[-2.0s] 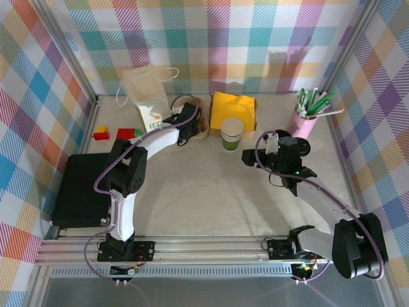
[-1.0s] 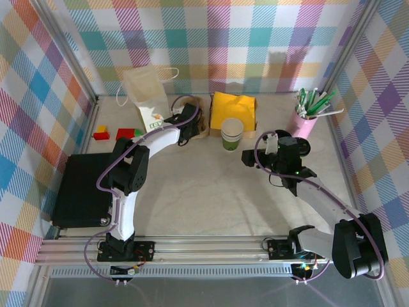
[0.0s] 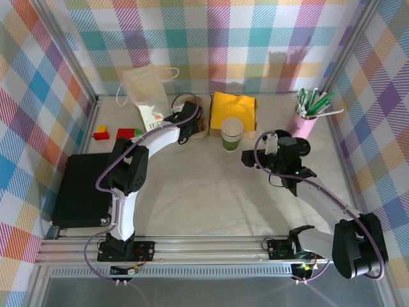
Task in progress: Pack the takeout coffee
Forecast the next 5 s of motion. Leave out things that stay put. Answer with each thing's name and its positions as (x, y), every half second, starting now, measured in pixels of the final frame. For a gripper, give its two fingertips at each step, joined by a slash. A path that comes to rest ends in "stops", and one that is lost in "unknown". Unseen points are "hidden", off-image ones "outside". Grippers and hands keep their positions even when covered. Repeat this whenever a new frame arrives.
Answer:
brown pulp cup carrier: (195, 118) (196, 118) (196, 117) (196, 117) (196, 117) (196, 116) (197, 117) (194, 120) (195, 123) (196, 123) (204, 124)
robot's left gripper: (184, 128)/(188, 127) (183, 128)/(187, 127) (183, 127)/(188, 125) (183, 127)/(189, 125) (184, 128)/(187, 127) (186, 126)/(186, 125) (186, 123)/(186, 123) (183, 130)/(183, 130) (184, 132)/(184, 132) (187, 129)/(187, 129) (189, 113)/(189, 113)
robot's right gripper: (242, 153)/(256, 152) (242, 153)/(256, 152) (242, 154)/(256, 152) (242, 154)/(256, 153) (242, 154)/(256, 153) (242, 154)/(256, 153) (242, 154)/(256, 153) (242, 154)/(256, 153) (242, 154)/(256, 153) (243, 153)/(257, 151) (246, 139)/(260, 134)

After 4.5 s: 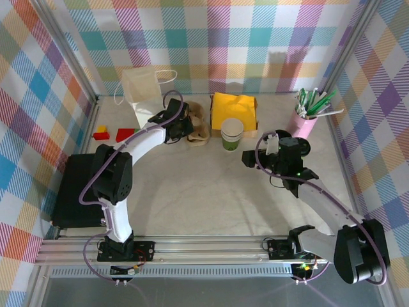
white paper bag with handles: (146, 105) (146, 105) (146, 105) (146, 105) (146, 105) (146, 105) (146, 105) (146, 105) (146, 105) (149, 113) (154, 125)
brown pulp cup carrier: (196, 123) (204, 124) (213, 125) (213, 132) (211, 140) (210, 148) (214, 153) (219, 159) (224, 165) (228, 167) (230, 167)
robot's left gripper: (187, 129)/(187, 129) (189, 114)/(189, 114) (192, 124)/(192, 124) (191, 143)/(192, 143) (192, 147)/(192, 147) (193, 147)/(193, 147) (187, 143)/(195, 146) (123, 97)/(139, 91) (114, 92)/(126, 86) (123, 95)/(126, 94) (127, 98)/(127, 98)
robot's right gripper: (243, 153)/(257, 151) (246, 139)/(260, 134) (227, 135)/(240, 123) (213, 149)/(226, 133) (210, 148)/(223, 131) (209, 151)/(220, 136) (211, 149)/(217, 141) (221, 160)/(226, 153) (224, 164)/(229, 158) (227, 165)/(232, 159) (229, 166)/(234, 159)

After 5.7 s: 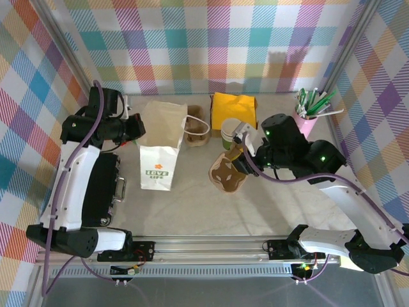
white paper bag with handles: (162, 143) (183, 154) (204, 166) (211, 167) (212, 166) (213, 169) (213, 172) (212, 171) stops
brown pulp cup carrier: (234, 166) (228, 158) (223, 150) (217, 154) (216, 153) (216, 156) (215, 159) (214, 166) (213, 168) (213, 171) (212, 172)
robot's left gripper: (142, 130)/(143, 130) (179, 146)/(179, 146) (195, 147)/(195, 147) (198, 148)/(199, 148) (200, 150)/(200, 150) (201, 151)/(201, 151) (201, 151)/(201, 151) (201, 150)/(201, 150) (200, 148)/(200, 148) (199, 149)/(199, 149) (195, 148)/(195, 148)
robot's right gripper: (233, 160)/(238, 154) (231, 148)/(236, 140) (222, 150)/(225, 144) (214, 154)/(217, 150) (214, 155)/(216, 152) (216, 154)/(220, 152) (218, 161)/(223, 158) (218, 167)/(223, 163) (218, 169)/(223, 164) (217, 173)/(221, 168) (215, 175)/(219, 170)

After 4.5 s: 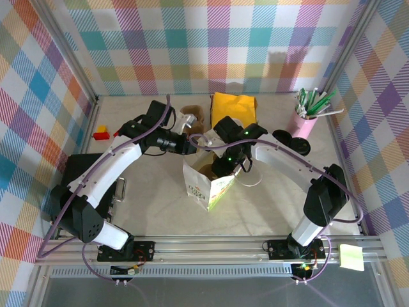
brown pulp cup carrier: (213, 171) (212, 172) (212, 173) (212, 174) (212, 175) (219, 178) (216, 176) (213, 174) stops
robot's left gripper: (199, 149)/(199, 149) (195, 148)/(195, 148) (193, 147)/(193, 147) (192, 146)/(192, 146) (192, 146)/(192, 146) (193, 147)/(193, 147) (193, 147)/(193, 147) (186, 139)/(194, 141) (212, 147)/(216, 148) (213, 166)/(214, 166) (211, 177)/(211, 177)
robot's right gripper: (217, 173)/(221, 168) (215, 175)/(219, 170) (214, 176)/(218, 170) (213, 179)/(218, 173) (213, 181)/(220, 172) (206, 166)/(216, 155) (206, 155)/(219, 146) (222, 148)/(239, 146) (229, 146)/(244, 149) (229, 150)/(241, 153) (230, 152)/(240, 154)

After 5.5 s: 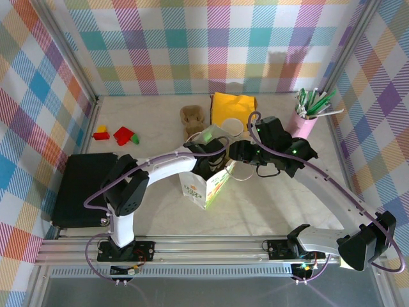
white paper bag with handles: (207, 166) (207, 166) (207, 166) (206, 166) (205, 164) (202, 162) (202, 162) (199, 160) (194, 158) (188, 157) (188, 157)
brown pulp cup carrier: (212, 177) (212, 178) (212, 178) (211, 177) (205, 173) (200, 170) (199, 170) (199, 169) (197, 168) stops
robot's left gripper: (208, 185)/(208, 185) (207, 189)/(207, 189) (207, 189)/(207, 189) (213, 175)/(213, 175) (215, 167)/(215, 167) (216, 158)/(216, 158) (210, 145)/(213, 146) (184, 132)/(197, 136) (171, 129)/(186, 134) (174, 136)/(185, 139) (161, 127)/(176, 131)
robot's right gripper: (230, 152)/(240, 154) (231, 152)/(240, 154) (230, 152)/(240, 154) (231, 153)/(240, 155) (232, 153)/(240, 155) (232, 152)/(241, 154) (231, 150)/(240, 152) (229, 147)/(239, 149) (228, 145)/(238, 146) (230, 138)/(242, 138) (240, 138)/(256, 137)

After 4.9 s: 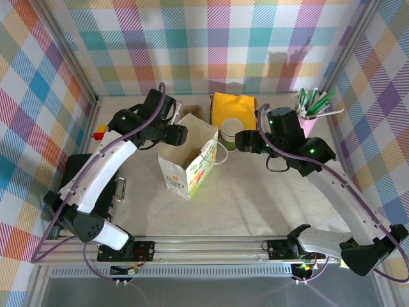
white paper bag with handles: (188, 157) (188, 157) (189, 157) (194, 162) (203, 166) (209, 166) (213, 166) stops
brown pulp cup carrier: (194, 166) (194, 166) (194, 166) (197, 169) (203, 173) (208, 174) stops
robot's left gripper: (167, 130)/(181, 135) (158, 131)/(171, 133) (172, 141)/(174, 141) (178, 151)/(178, 151) (185, 159)/(188, 158) (196, 159)/(200, 157) (187, 153)/(198, 149) (161, 138)/(178, 136) (155, 141)/(173, 141) (157, 142)/(175, 142) (159, 142)/(177, 143)
robot's right gripper: (238, 138)/(254, 137) (251, 138)/(269, 137) (259, 139)/(277, 139) (261, 140)/(279, 141) (266, 142)/(285, 143) (274, 146)/(293, 148) (288, 143)/(308, 149) (299, 141)/(318, 150) (298, 141)/(318, 150) (296, 143)/(316, 152) (292, 142)/(311, 151)

